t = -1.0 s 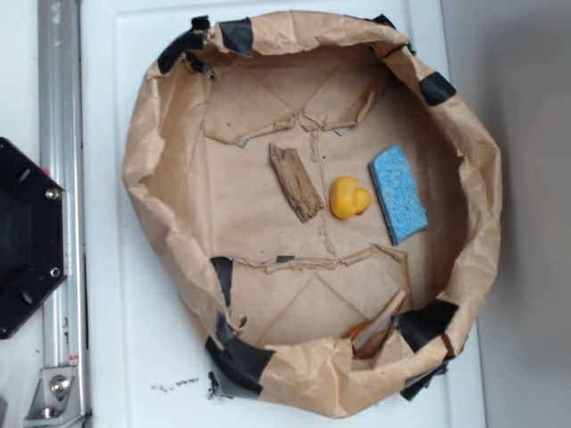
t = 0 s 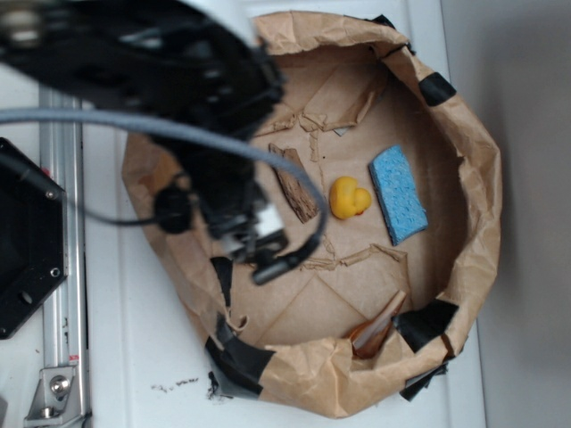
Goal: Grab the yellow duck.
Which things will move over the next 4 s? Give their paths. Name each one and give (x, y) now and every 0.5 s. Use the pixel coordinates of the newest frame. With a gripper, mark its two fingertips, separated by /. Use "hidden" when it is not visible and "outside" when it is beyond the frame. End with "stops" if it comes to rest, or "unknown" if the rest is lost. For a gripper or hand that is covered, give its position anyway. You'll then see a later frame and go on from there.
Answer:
yellow rubber duck: (349, 197) (349, 197) hidden (363, 193) (355, 189) (356, 190) hidden hidden hidden
blue sponge: (399, 194) (399, 194) (399, 194) (403, 194) (418, 191) stops
black robot gripper: (243, 234)/(223, 183) (327, 225)/(306, 175) (359, 218)/(337, 169) (384, 217)/(365, 162) (377, 219)/(366, 160) (367, 218)/(361, 171) (356, 219)/(354, 181) (342, 222)/(342, 182) (308, 234)/(310, 192)

